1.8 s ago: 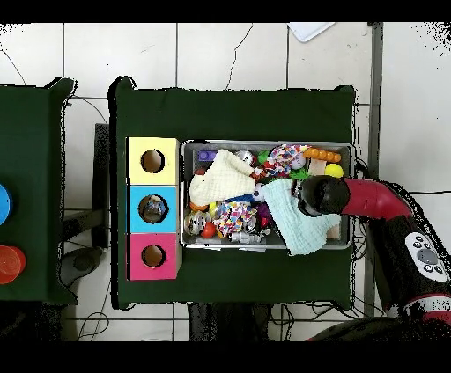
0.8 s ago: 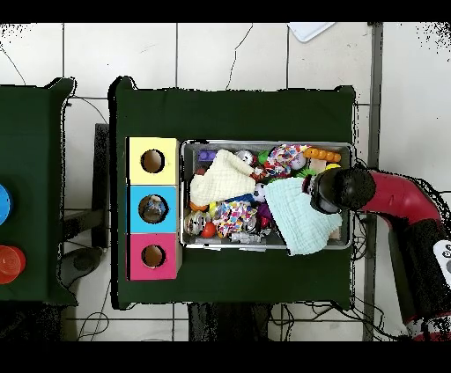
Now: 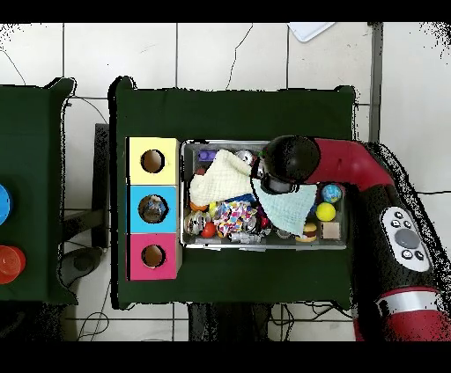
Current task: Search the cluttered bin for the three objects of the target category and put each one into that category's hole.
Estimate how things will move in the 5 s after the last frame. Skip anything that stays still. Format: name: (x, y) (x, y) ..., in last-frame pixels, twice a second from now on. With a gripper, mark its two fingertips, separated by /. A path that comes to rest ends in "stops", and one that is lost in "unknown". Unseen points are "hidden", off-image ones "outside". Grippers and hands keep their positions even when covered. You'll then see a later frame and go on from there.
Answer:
light blue cloth: (285, 199) (260, 193) (256, 191) (258, 190) (271, 189) (289, 188) (298, 185) stops
gripper: (268, 175)/(268, 175) (234, 173)/(235, 173) (234, 174)/(235, 174) (246, 177)/(246, 177) (280, 184)/(281, 184) (320, 200)/(322, 201) (318, 199)/(331, 205) (307, 191)/(320, 197) (261, 176)/(276, 180) (230, 166)/(245, 168) (235, 189)/(248, 191)

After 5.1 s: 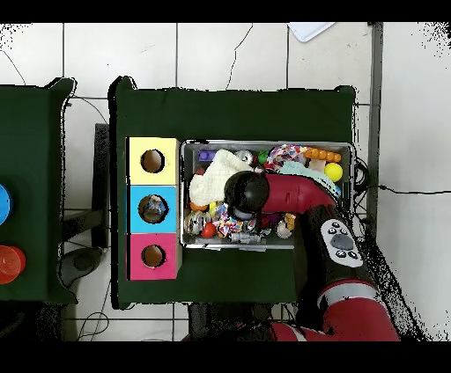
light blue cloth: (300, 186) (303, 185) (303, 185) (303, 185) (303, 185) (305, 185) (308, 184) stops
multicolored patterned cloth: (233, 219) (224, 228) (209, 231) (212, 230) (215, 230) (221, 229) (230, 226) (223, 224) stops
crushed red can: (271, 226) (273, 228) hidden hidden hidden hidden hidden hidden (295, 236) stops
crushed silver can: (197, 222) (196, 224) (194, 225) (195, 231) (195, 231) (196, 227) (203, 212) stops
purple spiky ball: (270, 214) hidden hidden hidden hidden hidden hidden (276, 226) stops
small soccer ball: hidden hidden (261, 192) (261, 192) (261, 192) (262, 191) (267, 184) (267, 184) hidden (266, 183) (266, 182)
gripper: (235, 192)/(248, 194) (229, 211)/(242, 214) (202, 216)/(215, 219) (198, 213)/(210, 216) (198, 213)/(211, 215) (211, 210)/(224, 212) (236, 209)/(248, 211) (247, 205)/(259, 207) (254, 206)/(267, 209) (270, 204)/(283, 209) (261, 216)/(274, 221)

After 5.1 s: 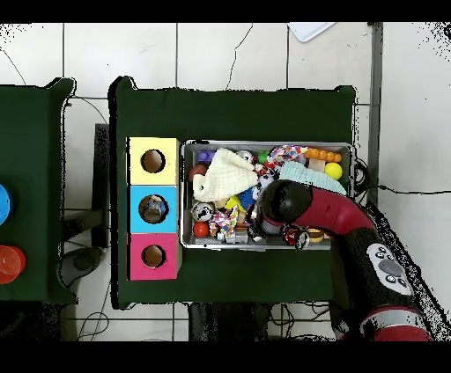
gripper: (251, 223)/(263, 228) (248, 210)/(261, 213) (246, 209)/(257, 211) (247, 210)/(254, 211) (247, 215)/(253, 216) (255, 207)/(258, 207) (254, 183)/(257, 184) (221, 166)/(225, 167) (200, 143)/(204, 144) (172, 136)/(176, 137) (152, 167)/(155, 168)

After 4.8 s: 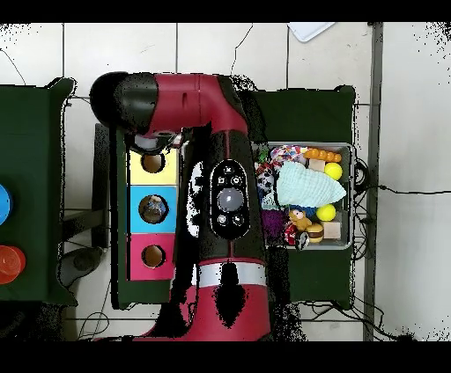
gripper: (165, 140)/(169, 141) (151, 178)/(155, 179) (160, 196)/(163, 197) (159, 207)/(163, 208) (150, 227)/(153, 228) (148, 227)/(158, 231) (147, 226)/(161, 230) (150, 224)/(164, 229) (180, 204)/(194, 209) (240, 177)/(253, 183) (271, 169)/(284, 177)

